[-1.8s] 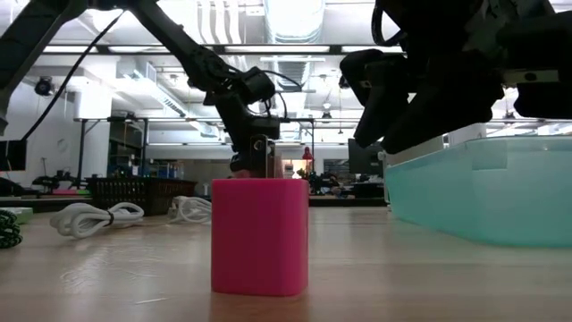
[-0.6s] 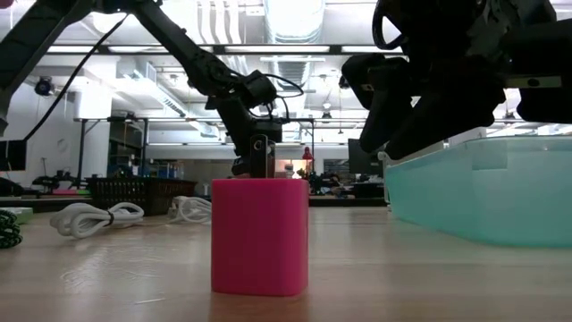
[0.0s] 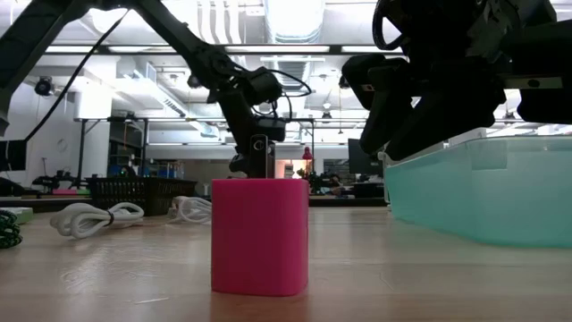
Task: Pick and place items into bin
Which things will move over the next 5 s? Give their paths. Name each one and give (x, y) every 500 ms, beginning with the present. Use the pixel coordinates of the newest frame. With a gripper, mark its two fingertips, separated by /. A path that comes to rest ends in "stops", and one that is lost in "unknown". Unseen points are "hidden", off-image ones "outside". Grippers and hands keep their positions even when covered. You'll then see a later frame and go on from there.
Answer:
teal plastic bin: (492, 191) (492, 191) (492, 191) (492, 191) (493, 191) (497, 191) (501, 191) stops
robot's left gripper: (263, 167)/(259, 177) (263, 145)/(259, 155) (261, 122)/(256, 129) (228, 129)/(231, 129) (118, 118)/(141, 123) (35, 97)/(68, 105) outside outside outside outside outside
robot's right gripper: (385, 158)/(365, 154) (386, 160)/(366, 155) (389, 163)/(369, 158) (386, 163)/(369, 158) (396, 169)/(379, 166) (411, 172)/(393, 171) (406, 168)/(387, 165) stops

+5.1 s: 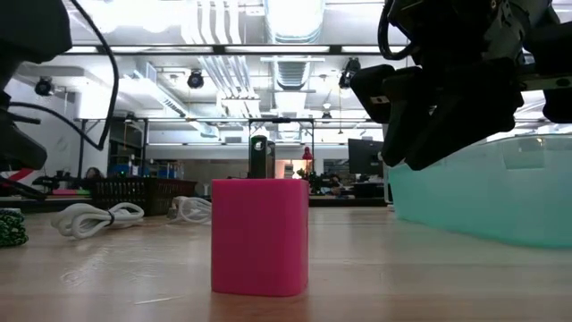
flat white and green box: (0, 218) (0, 220) (0, 222) (7, 222) (19, 221) (23, 221) (29, 220) (29, 220) (29, 220) (27, 221) (43, 198)
robot's left gripper: outside outside outside outside outside outside outside/(17, 213) outside/(21, 213) outside outside (11, 198)/(11, 198)

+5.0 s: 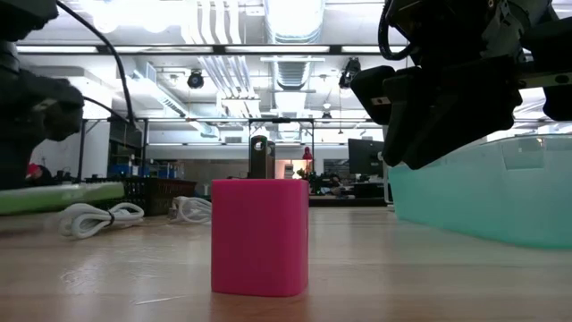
flat white and green box: (43, 198) (85, 157) (129, 118) (169, 74) (186, 50) (203, 33) (223, 25) (236, 21) (240, 21) (247, 37) (257, 64)
robot's left gripper: (11, 198)/(11, 198) (79, 162)/(79, 162) (130, 120)/(130, 120) (165, 70)/(165, 70) (177, 35)/(177, 35) (179, 37)/(179, 37) (206, 25)/(206, 25) (214, 21)/(214, 21) (217, 19)/(217, 19) (210, 17)/(219, 15) (180, 31)/(189, 28)
robot's right gripper: (403, 167)/(389, 166) (404, 167)/(387, 165) (388, 149)/(374, 148) outside (244, 9)/(252, 22) (236, 12)/(248, 26) (237, 16)/(249, 29) (237, 17)/(248, 28) (243, 22)/(244, 23) (246, 30)/(247, 30) (258, 72)/(259, 72)

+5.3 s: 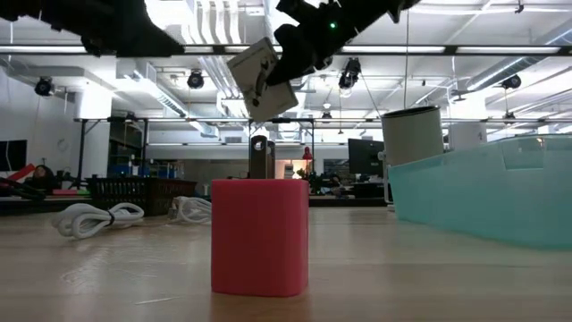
flat white and green box: (263, 80) (274, 91) (268, 120) (264, 133) (261, 145) (268, 161) (272, 167) (268, 172) hidden hidden hidden
robot's left gripper: (171, 52)/(180, 49) (164, 81)/(172, 80) (164, 81)/(172, 81) (163, 82)/(172, 82) (164, 84)/(172, 84) (164, 84)/(172, 84) (164, 84)/(172, 84) (164, 84)/(172, 84) (164, 84)/(172, 84) (168, 86)/(174, 85) (169, 87)/(175, 86)
robot's right gripper: (267, 83)/(268, 83) (278, 93)/(279, 93) (272, 119)/(273, 118) (280, 140)/(280, 139) (267, 140)/(267, 140) (270, 160)/(271, 159) (274, 164)/(275, 163) (273, 165)/(274, 160) (268, 157)/(271, 152) (247, 112)/(249, 113) (286, 63)/(286, 65)

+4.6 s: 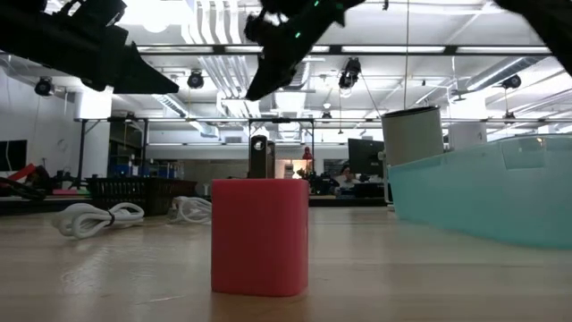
robot's right gripper: (247, 99)/(249, 101) (296, 55)/(296, 58) (320, 55)/(319, 60) (317, 43)/(309, 52) (317, 60)/(301, 71) (314, 121)/(292, 127) (363, 37)/(309, 66) (361, 40)/(257, 88) (340, 87)/(226, 107) (329, 204)/(219, 197) (304, 209)/(210, 197)

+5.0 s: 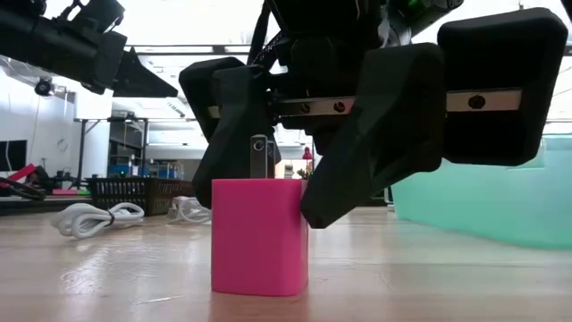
pink wall charger: (260, 234) (263, 233) (263, 227) (238, 156) (215, 80) (214, 49) (219, 36) (215, 30) (217, 30) (219, 24) (214, 20)
robot's left gripper: (168, 90)/(174, 89) (168, 90)/(174, 89) (168, 90)/(174, 89) (172, 91)/(174, 89) (186, 68)/(177, 65) (195, 67)/(182, 72) (209, 47)/(201, 49) (229, 45)/(224, 48) (234, 49)/(233, 52) (235, 43)/(235, 44) (228, 44)/(229, 44)
robot's right gripper: (304, 209)/(210, 197) (293, 219)/(223, 209) (285, 209)/(225, 209) (241, 159)/(207, 159) (200, 79)/(192, 78) (206, 43)/(208, 40) (205, 27)/(211, 25) (202, 24)/(210, 22) (203, 26)/(211, 24) (215, 27)/(227, 23) (269, 39)/(276, 38)

